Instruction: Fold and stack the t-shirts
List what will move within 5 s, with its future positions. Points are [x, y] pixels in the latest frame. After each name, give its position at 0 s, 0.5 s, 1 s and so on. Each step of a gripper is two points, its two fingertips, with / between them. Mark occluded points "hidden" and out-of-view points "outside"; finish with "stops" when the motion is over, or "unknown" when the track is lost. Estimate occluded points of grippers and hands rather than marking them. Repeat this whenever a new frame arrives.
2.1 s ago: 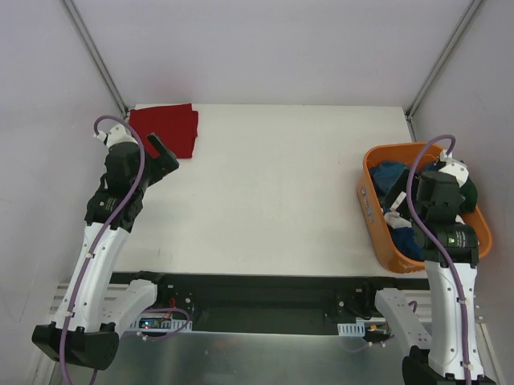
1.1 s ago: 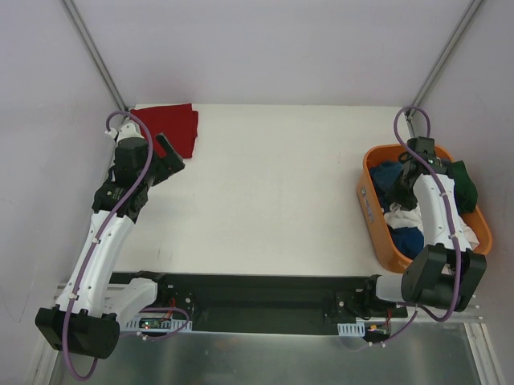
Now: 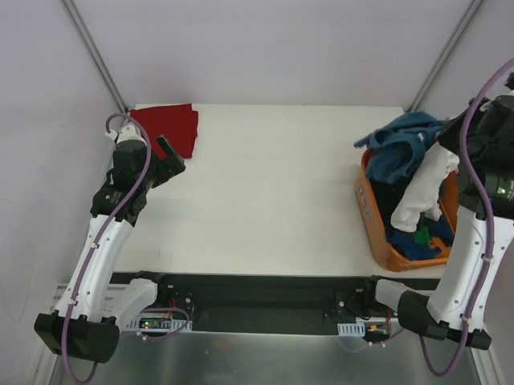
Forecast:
blue t-shirt: [403, 145] [413, 122] [412, 116] [414, 176] [420, 191] [421, 176] [419, 149] [434, 128] [431, 103] [401, 93] [292, 116]
white t-shirt: [426, 186] [438, 166] [427, 170] [427, 210] [438, 218] [433, 214] [424, 206] [428, 210] [424, 215] stops
dark green t-shirt: [418, 191] [415, 195] [407, 187] [404, 217] [406, 222] [412, 215] [422, 201] [410, 190] [387, 191] [386, 188] [381, 188]
robot's left gripper: [154, 172]/[181, 159] [154, 172]/[181, 158] [155, 173]/[182, 159] [158, 175]/[185, 161] [160, 175]/[187, 162] [160, 175]/[187, 162] [160, 174]/[187, 161] [160, 174]/[187, 161] [158, 173]/[185, 160] [161, 173]/[188, 160] [167, 174]/[192, 160]
robot's right gripper: [449, 124]/[449, 124] [467, 49]/[468, 49] [481, 63]/[481, 63] [432, 171]/[465, 190] [401, 163]/[433, 175] [418, 185]/[425, 187] [470, 133]/[474, 135] [508, 74]/[512, 76] [492, 20]/[499, 23] outside outside

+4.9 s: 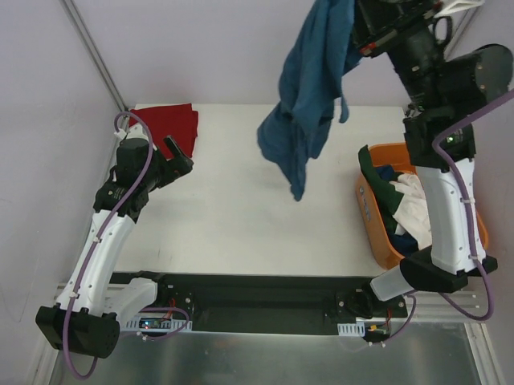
blue t-shirt: [309, 95] [227, 196] [223, 210] [223, 210] [259, 176] [273, 162] [273, 162] [273, 162] [270, 163] [261, 168] [259, 168]
robot's left gripper: [166, 174]/[191, 161] [158, 188]/[182, 172] [177, 222]/[200, 207] [194, 236]/[217, 221] [230, 188]/[251, 177] [197, 199]/[220, 188] [210, 211]/[214, 209] [215, 211]/[216, 211] [200, 203]/[201, 203] [186, 202]/[187, 201] [185, 199]/[186, 198]
robot's right gripper: outside [283, 120]/[303, 121] [293, 161]/[321, 159] [267, 195]/[292, 190] [287, 201]/[313, 195] [295, 198]/[322, 196] [300, 197]/[327, 196] [302, 197]/[329, 197] [305, 201]/[332, 201] [298, 197]/[325, 196] [305, 189]/[324, 190]

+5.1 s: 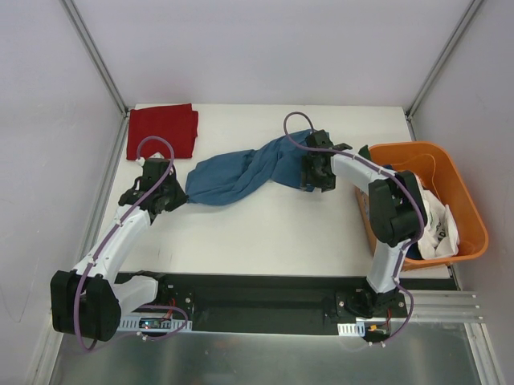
blue t-shirt: [259, 168] [259, 168] [258, 166] [267, 173] [280, 192] [271, 220] [250, 229] [250, 219] [250, 224] [250, 230] [250, 233]
robot's left gripper: [186, 198]/[186, 198] [187, 198]/[188, 198] [188, 186]/[188, 186] [116, 122]/[116, 122] [10, 145]/[11, 145] [124, 104]/[124, 104] [165, 154]/[165, 154] [165, 165]/[165, 165] [150, 179]/[151, 178] [144, 195]/[145, 194] [143, 209]/[147, 204]
robot's right gripper: [305, 189]/[321, 190] [307, 188]/[314, 189] [315, 170]/[315, 170] [403, 88]/[403, 88] outside [389, 69]/[389, 69] [316, 135]/[316, 135] [318, 144]/[318, 144] [330, 169]/[330, 169] [330, 202]/[330, 202] [324, 226]/[329, 226]

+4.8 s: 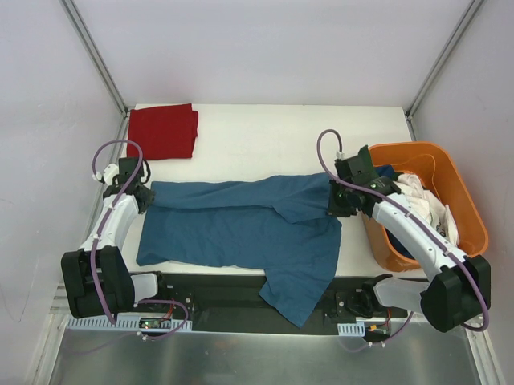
blue t-shirt: [250, 233] [250, 233] [250, 233] [251, 228] [255, 216] stops
robot's left gripper: [144, 204]/[145, 203] [138, 213]/[155, 190] [164, 201]/[181, 180] [164, 190]/[181, 171] [162, 183]/[179, 165] [141, 192]/[159, 170] [153, 247]/[159, 237] [156, 255]/[160, 247] [155, 249]/[155, 249] [149, 246]/[149, 245] [155, 245]/[155, 245]
robot's right gripper: [327, 214]/[328, 214] [313, 222]/[342, 224] [285, 192]/[310, 194] [295, 192]/[320, 196] [296, 176]/[320, 180] [290, 176]/[315, 176] [280, 220]/[304, 219] [282, 224]/[306, 223] [285, 225]/[309, 225] [288, 222]/[312, 224] [280, 251]/[302, 238]

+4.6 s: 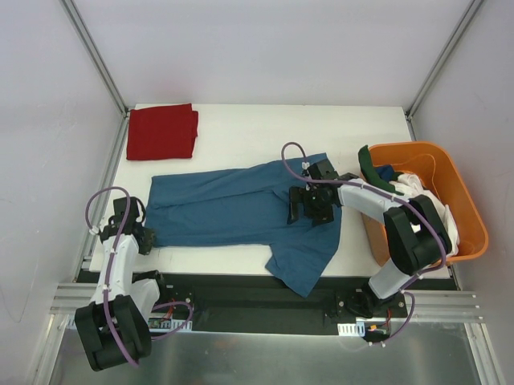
blue t-shirt: [255, 213] [254, 214] [254, 214] [254, 213] [254, 209] [254, 206] [252, 201] [252, 196] [252, 196] [251, 197] [242, 203]
robot's left gripper: [150, 246]/[150, 245] [155, 245]/[155, 245] [158, 245]/[158, 244] [157, 244]/[157, 243] [157, 239]/[157, 239] [155, 222]/[155, 222] [158, 209]/[158, 208] [150, 208]/[160, 187] [170, 194]/[187, 172] [187, 212]/[204, 191] [218, 246]/[239, 229]
robot's right gripper: [288, 223]/[312, 224] [282, 262]/[302, 248] [298, 297]/[309, 287] [304, 290]/[304, 290] [305, 262]/[305, 262] [304, 199]/[304, 199] [309, 170]/[309, 170] [297, 157]/[316, 155] [294, 193]/[319, 194] [285, 194]/[308, 200] [272, 150]/[292, 154]

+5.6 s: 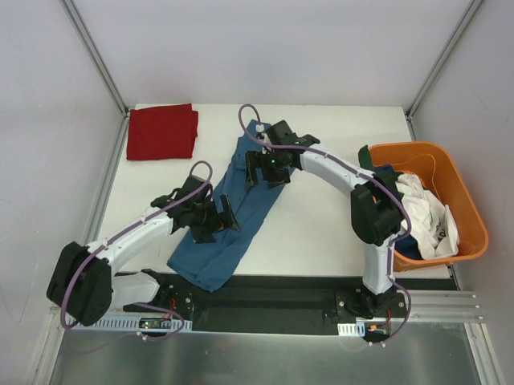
blue t-shirt: [236, 206] [244, 196] [257, 180] [259, 180] [259, 180] [258, 185] [255, 192] [255, 183] [255, 168] [254, 164] [254, 163]
robot's left gripper: [216, 239]/[240, 229] [227, 243]/[251, 234] [252, 221]/[276, 215] [216, 238]/[242, 233] [219, 249]/[231, 246] [227, 250]/[228, 250] [224, 260]/[224, 260] [229, 234]/[230, 234] [227, 182]/[228, 182] [234, 163]/[234, 162] [229, 165]/[242, 157]
robot's right gripper: [246, 189]/[269, 187] [250, 180]/[271, 183] [271, 148]/[291, 152] [278, 181]/[302, 177] [276, 252]/[299, 243] [275, 259]/[285, 255] [279, 275]/[279, 275] [279, 238]/[279, 238] [284, 185]/[284, 185] [280, 163]/[280, 163] [280, 163]/[283, 162]

